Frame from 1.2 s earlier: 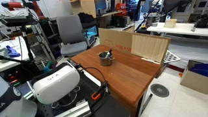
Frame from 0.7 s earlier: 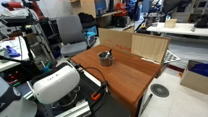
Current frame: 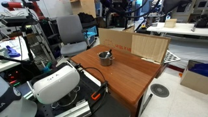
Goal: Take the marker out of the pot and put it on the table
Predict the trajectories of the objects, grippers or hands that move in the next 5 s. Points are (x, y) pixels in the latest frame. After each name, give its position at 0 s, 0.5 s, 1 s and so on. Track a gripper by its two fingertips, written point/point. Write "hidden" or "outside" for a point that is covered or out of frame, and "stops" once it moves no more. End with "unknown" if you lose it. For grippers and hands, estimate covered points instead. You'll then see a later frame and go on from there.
black and white marker: (107, 56) (107, 56) (107, 56) (107, 56) (107, 56) (107, 56) (108, 56) (109, 55) (106, 50) (98, 47) (89, 46)
gripper: (126, 29)/(108, 27) (120, 42)/(106, 40) (116, 49)/(103, 45) (115, 52)/(104, 48) (115, 53)/(104, 49) (115, 54)/(108, 51) (113, 53)/(111, 52) (114, 53)/(111, 52) (113, 45)/(111, 44) (103, 38)/(100, 37) (94, 41)/(92, 40)

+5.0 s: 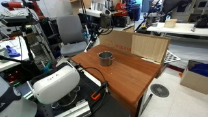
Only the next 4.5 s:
black and white marker: (89, 46) (91, 48) (92, 51) (93, 55) (94, 58) stops
gripper: (94, 41)/(92, 40) (96, 44)/(94, 44) (98, 49)/(96, 49) (99, 54)/(97, 53) (100, 56)/(97, 54) (104, 55)/(96, 51) (103, 52)/(95, 49) (104, 41)/(96, 38) (103, 34)/(94, 32) (102, 34)/(93, 33)

